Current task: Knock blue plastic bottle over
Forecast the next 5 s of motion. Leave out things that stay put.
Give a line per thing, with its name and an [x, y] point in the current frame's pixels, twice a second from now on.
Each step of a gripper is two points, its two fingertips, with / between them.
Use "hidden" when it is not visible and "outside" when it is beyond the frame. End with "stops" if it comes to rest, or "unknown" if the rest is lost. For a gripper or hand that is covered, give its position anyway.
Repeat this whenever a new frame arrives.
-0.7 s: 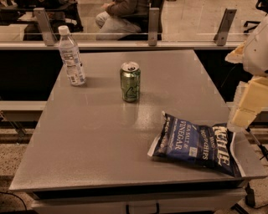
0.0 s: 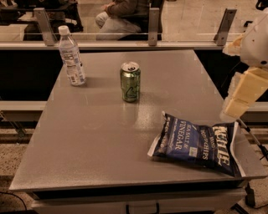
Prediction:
robot gripper with yellow fingers: [227, 118]/[227, 103] [203, 100]/[204, 87] [180, 83]/[181, 71] [155, 70]/[157, 59] [128, 67]/[131, 58] [107, 66]/[111, 57] [95, 62]/[100, 54] [83, 58]/[89, 51] [71, 56]/[77, 49] [61, 55]/[67, 47] [50, 55]/[57, 48]

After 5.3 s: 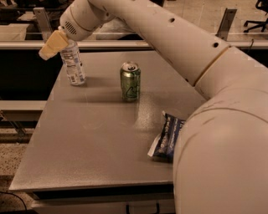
clear plastic water bottle: [72, 59] [65, 62] [64, 64] [78, 60] [92, 59] [99, 66] [106, 74] [110, 75] [112, 78] [112, 80] [112, 82]
green soda can: [130, 82] [130, 82] [130, 82] [130, 82] [130, 82] [132, 82] [139, 81] [149, 80] [151, 82] stops
robot gripper with yellow fingers: [43, 56]/[51, 48] [46, 55]/[51, 50] [49, 55]/[53, 51] [61, 51]/[65, 47] [75, 50]/[78, 46] [82, 59]/[85, 54] [88, 69]/[90, 63] [91, 74]/[93, 68] [92, 79]/[94, 73] [92, 82]/[94, 76] [91, 86]/[93, 79]

